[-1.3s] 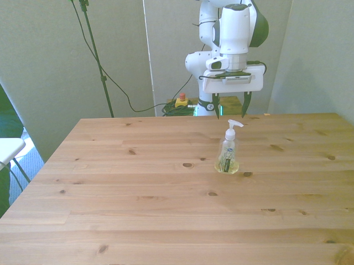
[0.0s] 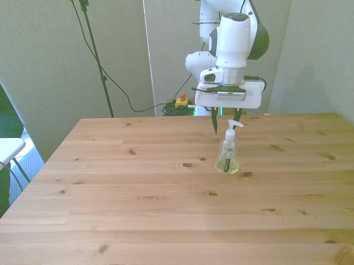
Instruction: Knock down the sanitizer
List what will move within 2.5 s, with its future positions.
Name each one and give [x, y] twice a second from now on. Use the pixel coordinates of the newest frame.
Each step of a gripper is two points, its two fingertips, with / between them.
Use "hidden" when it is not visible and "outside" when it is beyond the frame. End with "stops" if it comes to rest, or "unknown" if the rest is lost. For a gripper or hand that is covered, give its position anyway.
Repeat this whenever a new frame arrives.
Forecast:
clear sanitizer pump bottle: [228, 151] [228, 151] [233, 180] [237, 199] stops
robot gripper: [216, 134]/[233, 133] [222, 145]/[228, 145] [227, 162]/[229, 162] [227, 164]/[234, 164] [224, 155]/[238, 156] [221, 146]/[243, 147]

